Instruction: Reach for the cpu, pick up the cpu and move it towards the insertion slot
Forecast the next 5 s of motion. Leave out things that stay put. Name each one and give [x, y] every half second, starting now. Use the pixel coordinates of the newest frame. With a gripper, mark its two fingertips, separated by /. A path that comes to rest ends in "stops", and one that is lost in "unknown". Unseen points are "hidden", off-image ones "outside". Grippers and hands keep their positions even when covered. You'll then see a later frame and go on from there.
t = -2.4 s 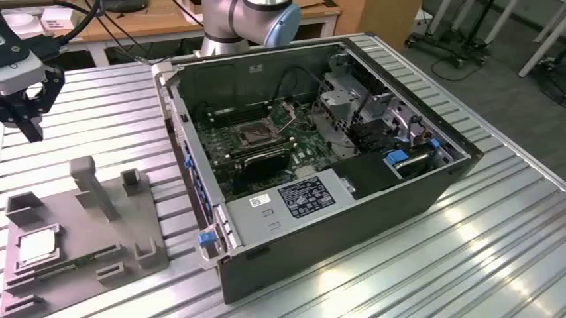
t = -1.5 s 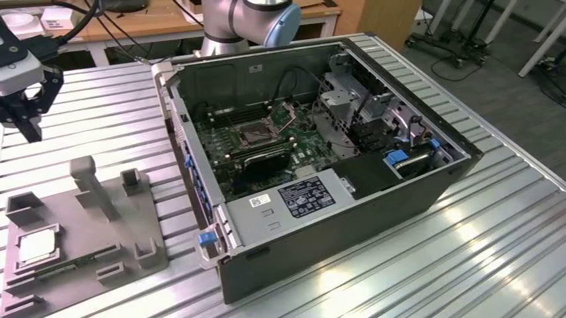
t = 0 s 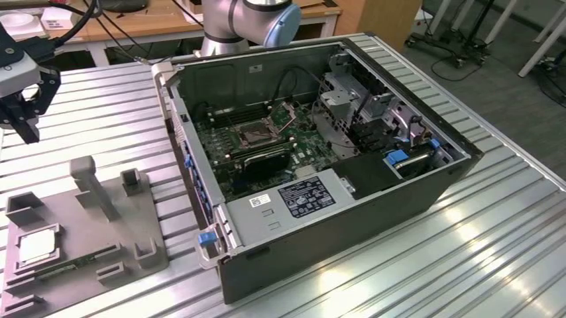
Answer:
gripper: [36, 138]/[36, 138] [33, 139]/[33, 139] [29, 140]/[29, 140] [27, 141]/[26, 141] [25, 141]/[25, 141] [24, 141]/[23, 141] [22, 142]/[22, 142] [21, 142]/[20, 142] stops

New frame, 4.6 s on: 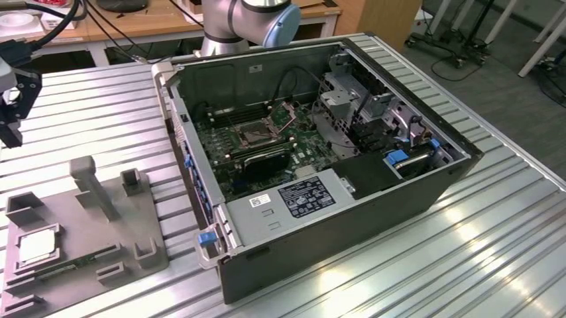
gripper: [20, 142]/[19, 142] [17, 143]/[16, 143] [13, 145]/[12, 145] [10, 146]/[10, 146] [8, 147]/[8, 147] [6, 148]/[5, 148] [3, 148]/[3, 149] [1, 149]/[0, 149] outside stops

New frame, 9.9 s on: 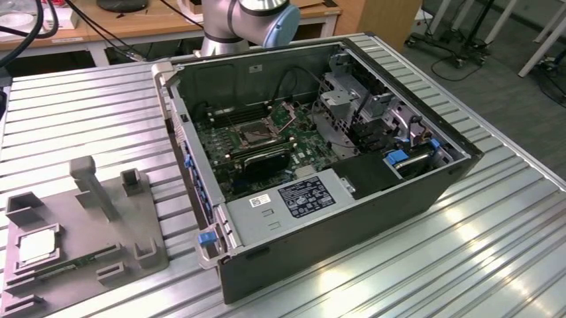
gripper: outside outside outside outside outside [1, 161]/outside [10, 163]/outside [13, 169]/outside [19, 175]/outside [22, 182]/outside [25, 188]/outside

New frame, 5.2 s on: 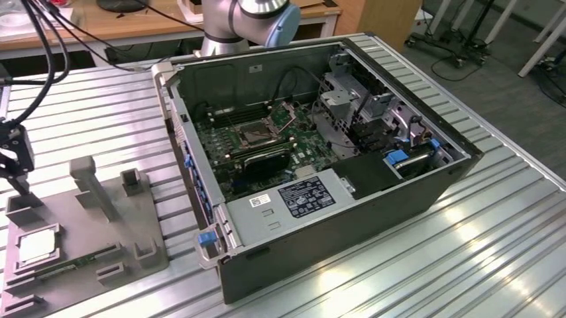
gripper: [27, 190]/outside [30, 198]/outside [32, 203]/outside [33, 203]/outside [33, 203]/outside [33, 204]/outside [36, 208]/outside [39, 214]/outside [42, 219]/outside [44, 224]/outside [47, 228]/[1, 243]

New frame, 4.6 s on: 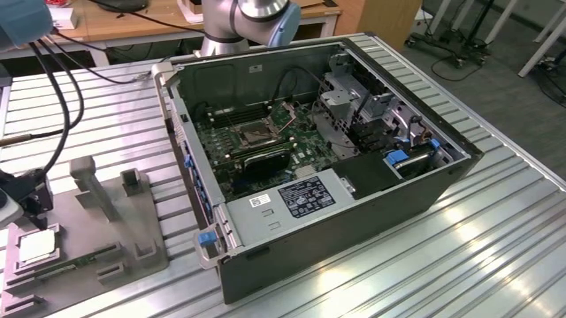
gripper: [45, 225]/outside [47, 229]/[1, 243] [49, 231]/[5, 246] [51, 233]/[7, 247] [52, 233]/[8, 248] [55, 233]/[6, 249] [57, 235]/[9, 251] [59, 236]/[11, 252] stops

